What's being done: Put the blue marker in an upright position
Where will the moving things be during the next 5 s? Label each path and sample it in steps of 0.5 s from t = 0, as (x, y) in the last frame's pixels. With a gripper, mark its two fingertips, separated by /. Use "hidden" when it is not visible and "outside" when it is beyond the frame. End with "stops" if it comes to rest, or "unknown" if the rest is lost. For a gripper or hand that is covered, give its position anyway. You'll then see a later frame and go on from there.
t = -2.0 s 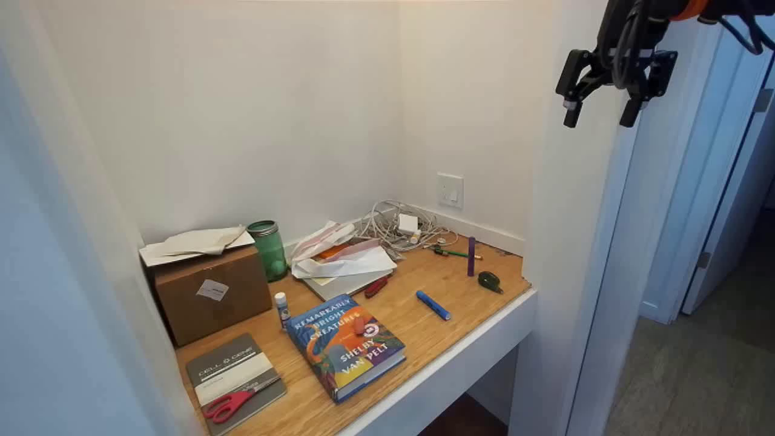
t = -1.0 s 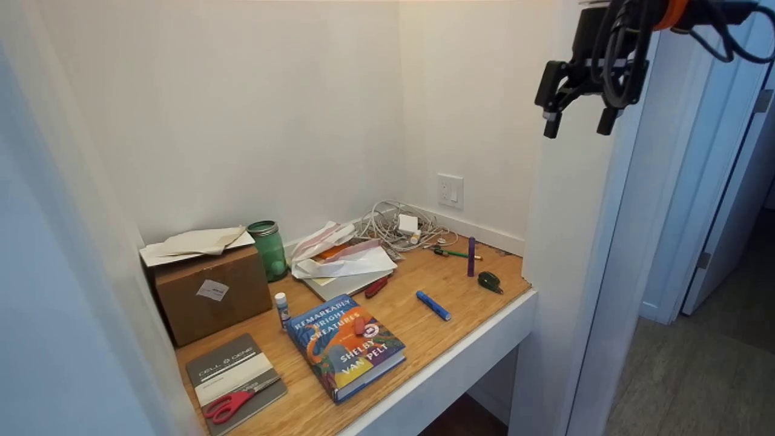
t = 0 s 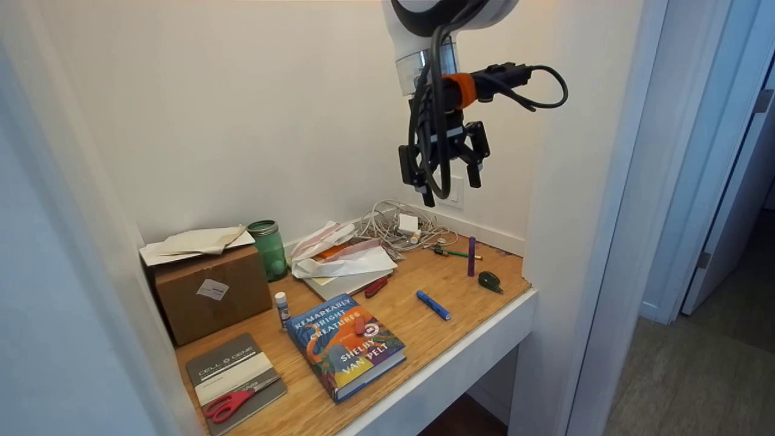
gripper: (474, 186)/(432, 204) (473, 185)/(432, 204) (460, 198)/(426, 224) (443, 218)/(417, 241) (430, 240)/(410, 261) (430, 243)/(410, 264) (457, 262)/(436, 286) (451, 279)/(429, 302) (436, 283)/(413, 304) stops

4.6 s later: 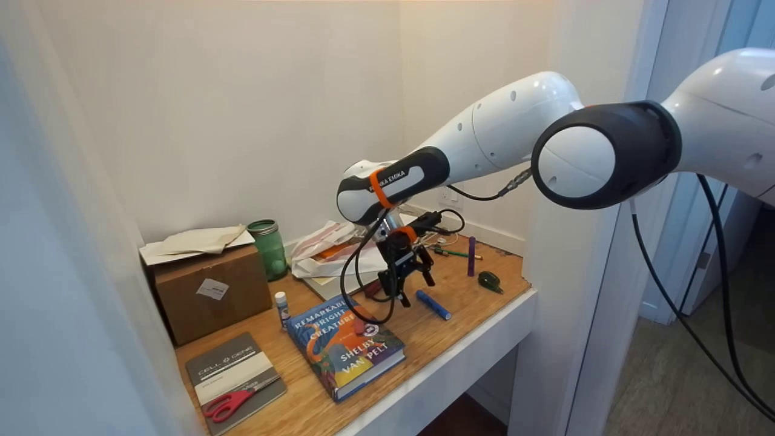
blue marker: (432, 305) (432, 305) (432, 305) (435, 301) (438, 295) (441, 290) (443, 295) (441, 297) (438, 294) (430, 288) (423, 284)
gripper: (432, 285)/(410, 305) (432, 287)/(411, 304) (431, 295)/(421, 304) (429, 297)/(424, 300) (427, 288)/(423, 291) (435, 285)/(432, 288) (439, 291)/(437, 293) (435, 290)/(432, 292) (433, 286)/(431, 288) (425, 280)/(422, 283) (420, 278)/(418, 281)

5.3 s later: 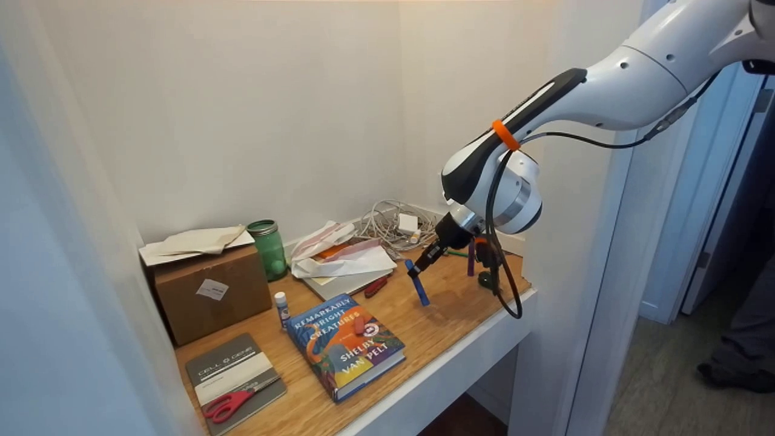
blue marker: (418, 282) (414, 285) (409, 285) (405, 285) (401, 282) (397, 277) stops
gripper: (414, 274)/(412, 277) (412, 276)/(409, 279) (406, 276)/(404, 279) (402, 277)/(399, 280) (400, 273)/(397, 275) (396, 269)/(393, 271) (395, 267)/(392, 269) (395, 266)/(392, 269) (395, 266)/(393, 269) (402, 273)/(396, 282) (410, 268)/(399, 285)

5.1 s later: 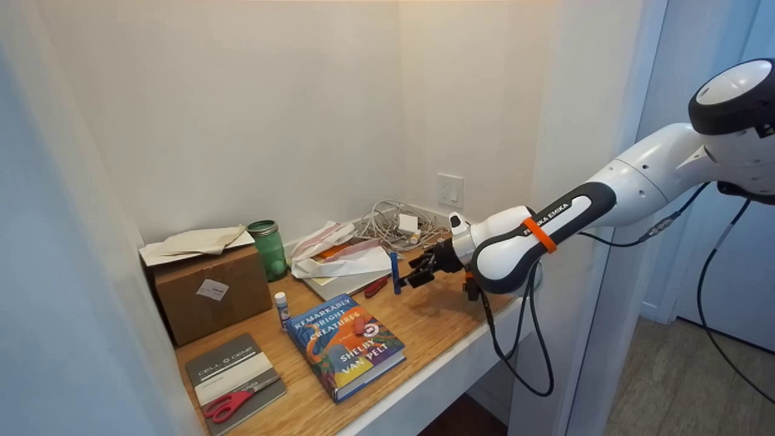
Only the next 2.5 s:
gripper: (410, 267)/(400, 284) (419, 259)/(409, 277) (429, 255)/(419, 273) (432, 256)/(416, 267) (436, 246)/(412, 256) (432, 233)/(406, 244)

